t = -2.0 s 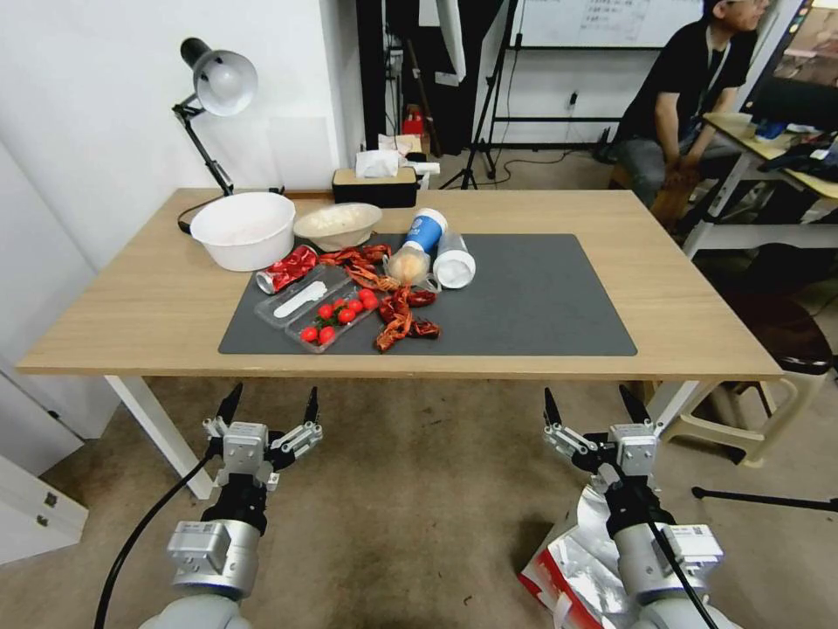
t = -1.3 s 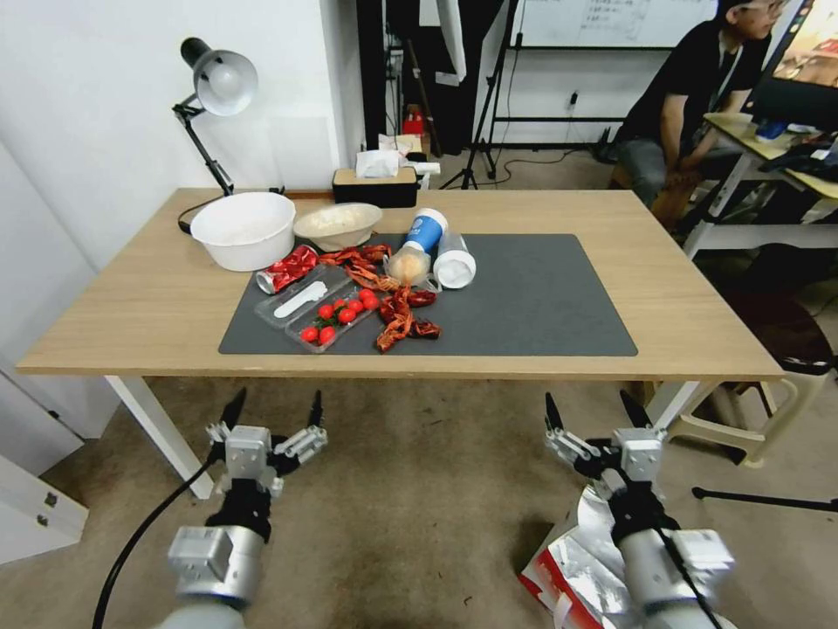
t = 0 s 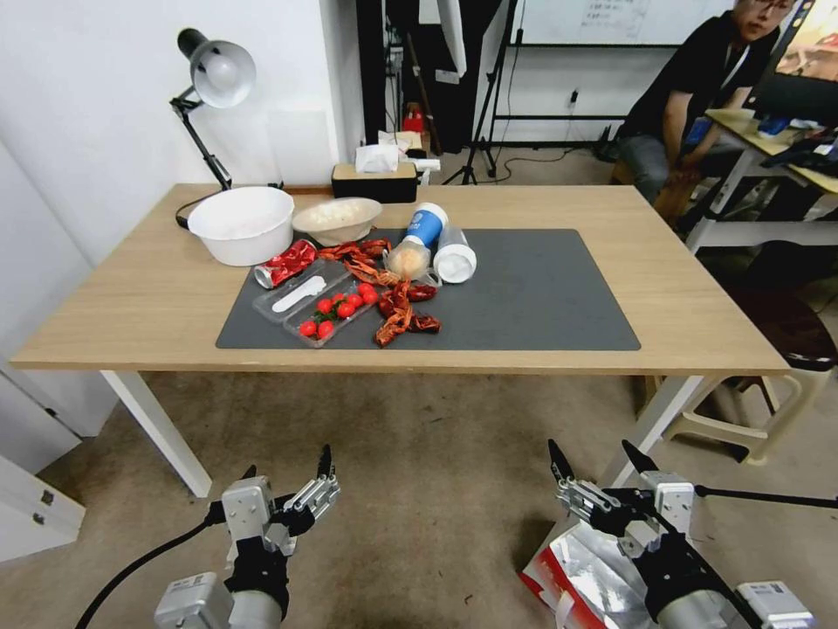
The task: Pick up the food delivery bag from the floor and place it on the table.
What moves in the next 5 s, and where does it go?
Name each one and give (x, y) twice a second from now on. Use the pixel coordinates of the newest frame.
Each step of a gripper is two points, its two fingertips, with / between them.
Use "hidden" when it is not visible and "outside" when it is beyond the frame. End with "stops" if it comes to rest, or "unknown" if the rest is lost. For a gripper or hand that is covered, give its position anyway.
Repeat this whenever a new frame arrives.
red and white food delivery bag: (598, 571) (604, 569) (610, 565) (615, 563) (620, 561) (625, 559) (629, 556) (634, 554) (638, 552) (643, 551) (649, 549)
robot's left gripper: (259, 467)/(330, 446) (254, 465)/(325, 445) (250, 446)/(322, 428) (250, 439)/(322, 422) (249, 438)/(321, 421) (246, 431)/(318, 414) stops

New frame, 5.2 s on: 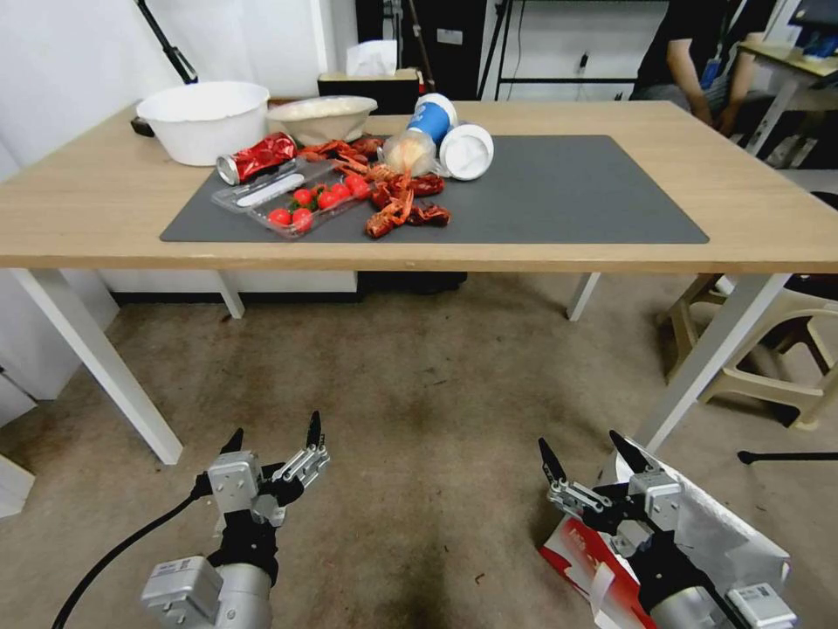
red and white food delivery bag: (651, 548) (656, 546) (661, 544) (667, 542) (674, 541) (681, 539) (687, 537) stops
robot's right gripper: (612, 433)/(544, 441) (613, 432)/(544, 441) (614, 432)/(545, 440) (613, 431)/(545, 439) (613, 431)/(544, 438) (613, 430)/(545, 438) (611, 431)/(543, 439) (618, 426)/(550, 435) (663, 393)/(600, 418) (710, 394)/(665, 429) (702, 383)/(662, 421)

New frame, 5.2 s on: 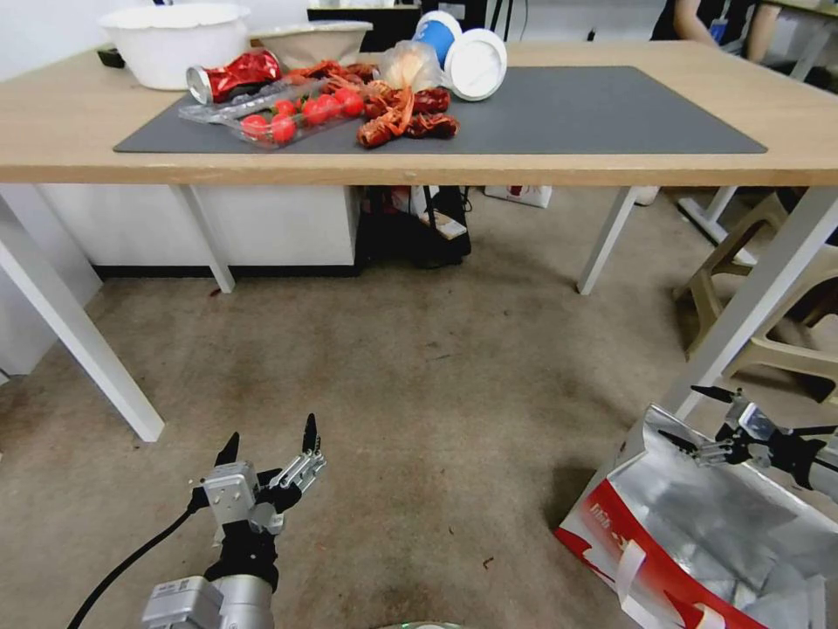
red and white food delivery bag: (689, 537) (689, 537) (689, 537) (687, 534) (684, 530) (644, 517) (604, 512) (594, 516) (590, 520) (586, 520) (581, 519)
robot's left gripper: (247, 433)/(319, 416) (240, 435)/(312, 416) (237, 439)/(309, 419) (235, 438)/(308, 417) (229, 435)/(303, 414) (225, 433)/(299, 411) (220, 433)/(295, 411) (218, 440)/(293, 415) (222, 438)/(296, 415) (221, 438)/(295, 414) (223, 429)/(298, 407)
robot's right gripper: (698, 382)/(659, 421) (696, 397)/(668, 441) (672, 420)/(655, 450) (662, 438)/(658, 445) (654, 436)/(654, 436) (635, 425)/(635, 425) (604, 404)/(604, 404) (607, 392)/(608, 392) (624, 394)/(624, 394) (626, 402)/(626, 402) (619, 399)/(619, 399)

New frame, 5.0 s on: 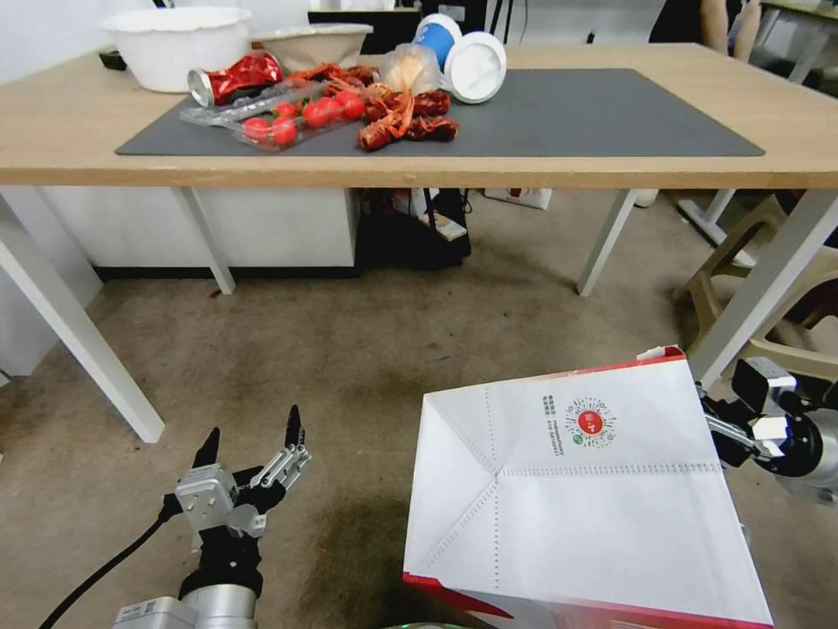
robot's left gripper: (223, 429)/(298, 407) (224, 431)/(300, 410) (225, 431)/(301, 411) (227, 432)/(303, 412) (227, 433)/(303, 413) (228, 434)/(304, 414) (229, 432)/(305, 413) (230, 436)/(307, 417) stops

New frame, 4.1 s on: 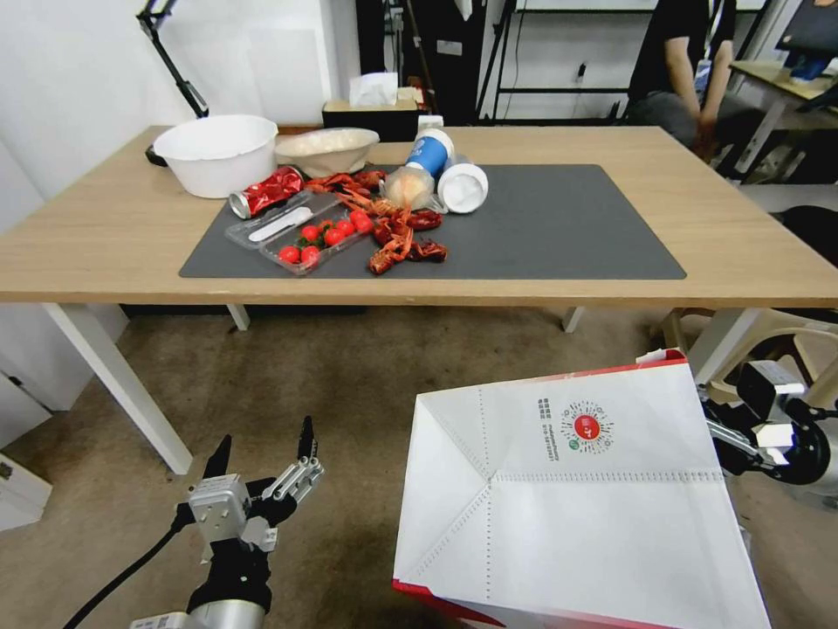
red and white food delivery bag: (575, 524) (573, 525) (571, 525) (572, 524) (572, 524) (571, 526) (570, 527) (569, 527) (567, 524) (568, 522) (571, 481)
robot's right gripper: (617, 402)/(617, 403) (617, 402)/(617, 402) (615, 403)/(615, 403) (617, 402)/(617, 402) (616, 402)/(616, 402) (616, 403)/(616, 403) (614, 404)/(614, 404) (612, 404)/(612, 405) (612, 404)/(612, 404) (613, 402)/(613, 402) (619, 366)/(619, 367)

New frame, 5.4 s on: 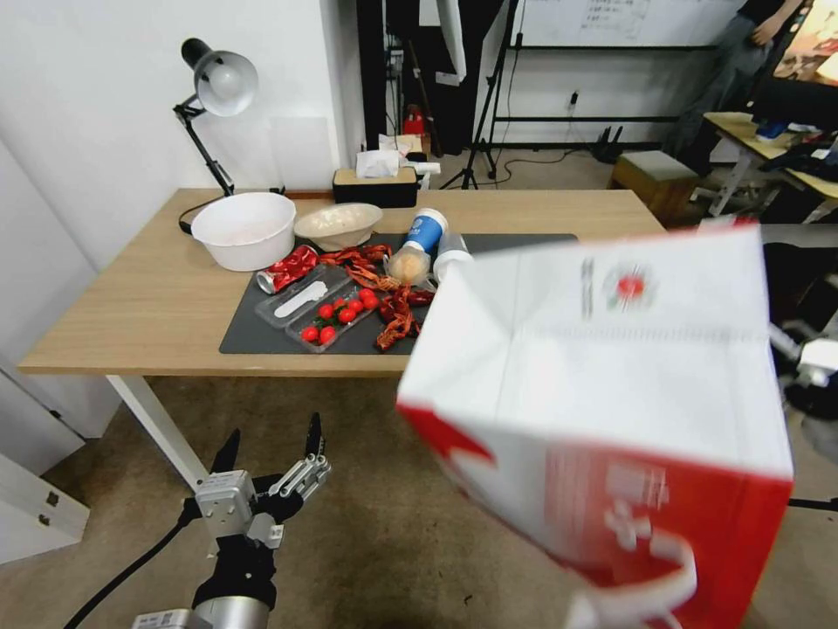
red and white food delivery bag: (608, 413) (626, 278) (641, 265) (647, 254) (646, 245) (647, 249) (637, 249) (619, 241) (600, 233) stops
robot's right gripper: (669, 265)/(669, 265) (719, 141)/(719, 141) (735, 150)/(735, 150) (739, 182)/(738, 182) (736, 183)/(735, 183) (742, 175)/(742, 175) (735, 181)/(735, 181) (740, 177)/(730, 170) (747, 180)/(712, 157) (741, 192)/(698, 165) (740, 193)/(693, 171)

